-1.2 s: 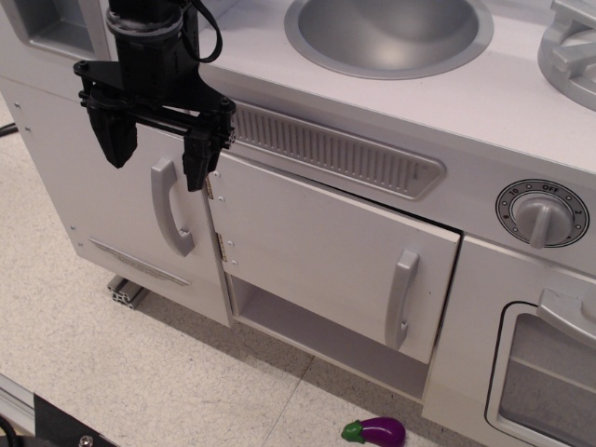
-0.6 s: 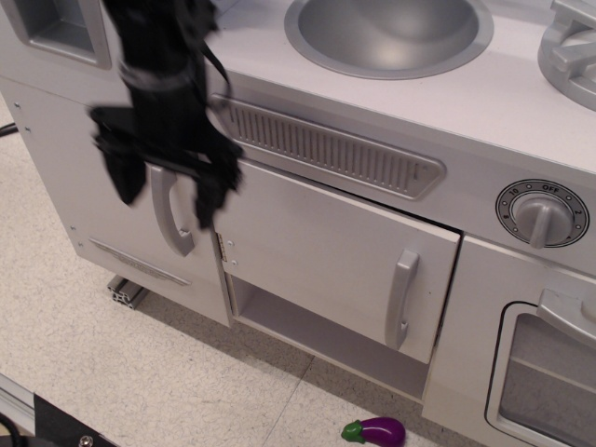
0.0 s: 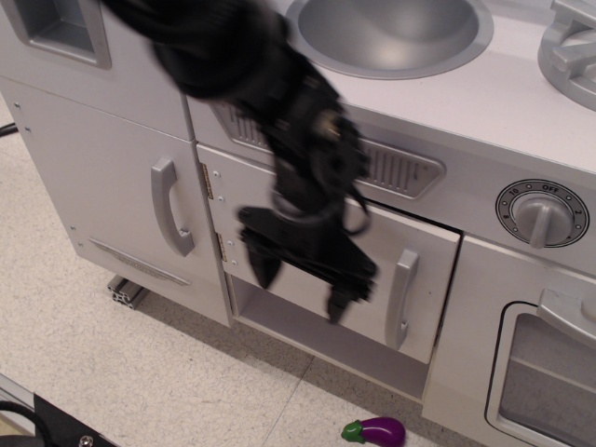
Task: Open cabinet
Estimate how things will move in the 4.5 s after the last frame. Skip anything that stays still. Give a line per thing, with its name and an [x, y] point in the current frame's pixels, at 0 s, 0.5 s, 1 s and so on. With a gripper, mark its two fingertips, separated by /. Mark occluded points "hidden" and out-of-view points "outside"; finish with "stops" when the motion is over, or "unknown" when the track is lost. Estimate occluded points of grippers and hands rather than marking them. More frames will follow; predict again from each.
white cabinet door with gray handle: [328, 253] [328, 253] [328, 253] [321, 262] [308, 276] [300, 285] [297, 289] [297, 289] [278, 296] [232, 314]
black robot gripper: [264, 288]/[333, 323] [309, 291]/[371, 320] [354, 294]/[409, 316] [360, 312]/[407, 329] [340, 339]/[378, 352] [271, 321]/[312, 342] [223, 260]/[283, 291] [283, 242]/[351, 272] [308, 264]/[371, 297] [251, 287]/[311, 322]

